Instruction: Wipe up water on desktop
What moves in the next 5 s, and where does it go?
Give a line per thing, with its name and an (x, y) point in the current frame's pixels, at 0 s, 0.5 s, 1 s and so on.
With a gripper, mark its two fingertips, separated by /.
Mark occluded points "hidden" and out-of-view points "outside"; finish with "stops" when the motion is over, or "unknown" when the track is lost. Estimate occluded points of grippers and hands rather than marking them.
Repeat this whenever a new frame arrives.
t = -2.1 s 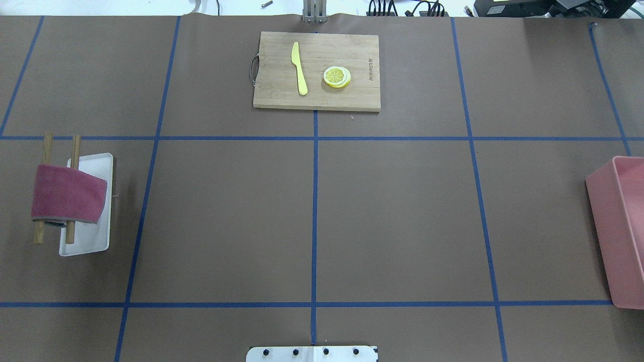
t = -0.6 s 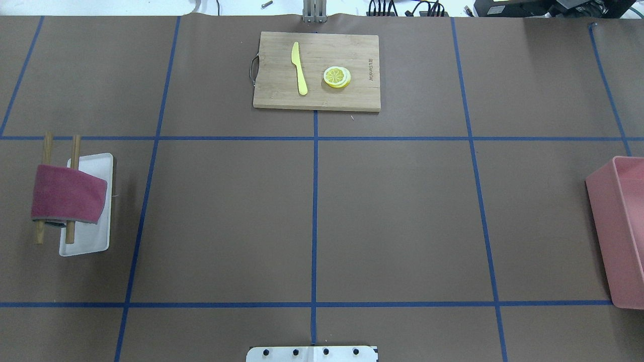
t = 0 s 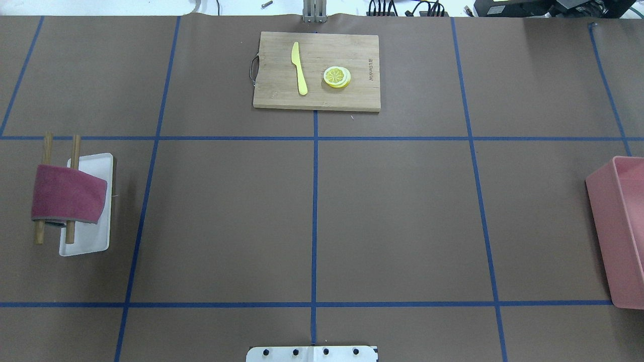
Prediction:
pink cloth: (68, 195) (68, 195) (68, 195) (68, 195) (68, 195) (68, 195) (68, 195) (70, 194) (77, 189) (88, 181) (156, 163)
robot's left gripper: outside outside outside outside (0, 145)/(36, 141) (17, 170)/(51, 165) (32, 179)/(57, 173) (42, 178)/(53, 176) (47, 175)/(49, 175) (55, 171)/(57, 170) (139, 133)/(141, 132)

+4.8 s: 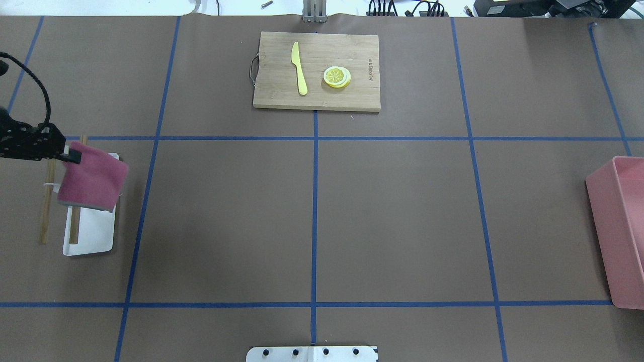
pink cloth: (94, 177) (220, 149) (321, 141) (381, 131) (408, 128) (408, 123) (395, 112) (394, 114) (394, 115) (396, 122) (401, 129)
robot's left gripper: (82, 157)/(84, 156) (206, 123)/(208, 122) (315, 118)/(317, 117) (384, 109)/(386, 107) (412, 103)/(414, 102) (401, 90)/(402, 88) (386, 88)/(388, 86) (384, 89)/(385, 87) (386, 90)/(387, 88) (388, 100)/(389, 98) (390, 111)/(391, 109)
robot's right gripper: outside outside (640, 157)/outside (577, 161)/(596, 146) (511, 152)/(534, 138) (437, 154)/(463, 144) (406, 154)/(434, 143) (408, 138)/(438, 123) (394, 151)/(424, 131) (389, 154)/(419, 133) (389, 150)/(419, 130)

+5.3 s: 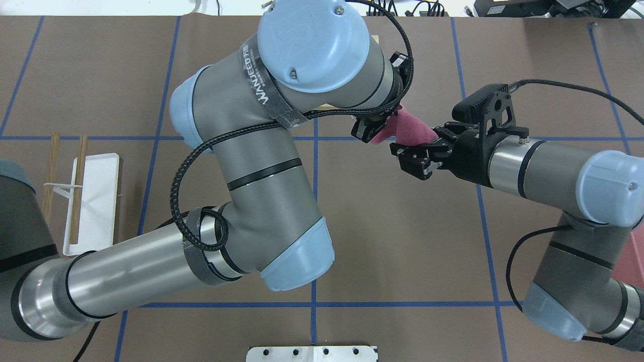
pink cloth: (406, 129) (408, 131) (409, 128) (409, 126) (412, 141) (400, 188) (391, 224) (396, 240) (417, 250) (475, 240) (419, 230)
robot's left gripper: (393, 110)/(394, 108) (394, 110)/(395, 108) (385, 112)/(398, 91) (337, 106)/(366, 50) (300, 98)/(327, 42) (255, 97)/(289, 51) (175, 109)/(217, 86) (122, 125)/(167, 117) (106, 131)/(151, 124) (64, 125)/(110, 122) (27, 118)/(75, 117)
robot's right gripper: (391, 148)/(415, 132) (403, 142)/(405, 141) (404, 142)/(406, 141) (409, 146)/(411, 145) (412, 163)/(415, 162) (402, 210)/(405, 210) (389, 244)/(391, 245) (378, 264)/(380, 265) (427, 262)/(429, 262) (490, 249)/(492, 249) (415, 235)/(417, 235)

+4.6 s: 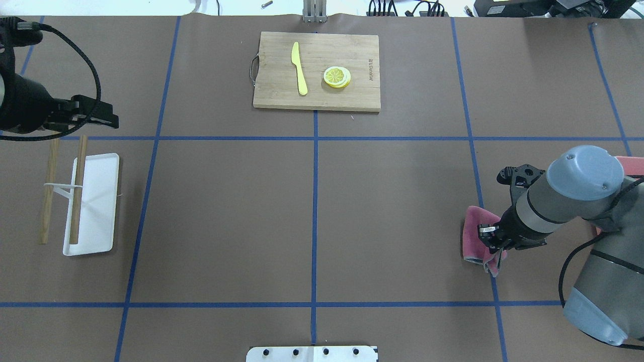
pink cloth: (483, 239) (400, 227) (423, 225) (459, 224) (424, 233) (402, 234) (451, 220) (538, 201) (587, 204) (622, 216) (640, 221)
robot's left gripper: (53, 125)/(101, 122) (25, 116)/(72, 115) (19, 113)/(67, 112) (17, 113)/(65, 111) (17, 113)/(64, 111) (15, 112)/(62, 109) stops
robot's right gripper: (483, 246)/(486, 246) (394, 234)/(396, 234) (393, 230)/(395, 230) (464, 233)/(466, 233) (419, 243)/(421, 243) (383, 244)/(385, 245) (460, 236)/(462, 236) (542, 219)/(544, 219) outside outside outside

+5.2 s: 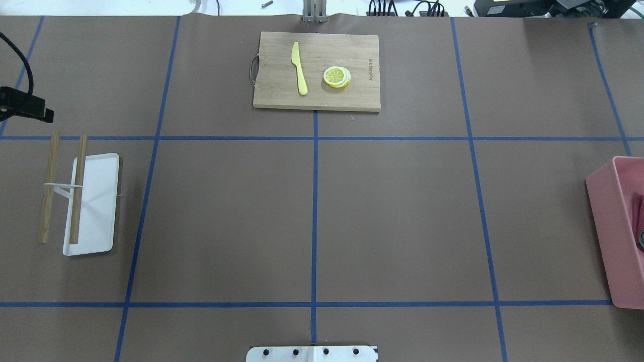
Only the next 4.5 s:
robot's left gripper: (1, 115)/(49, 116) outside outside outside outside outside outside outside outside outside

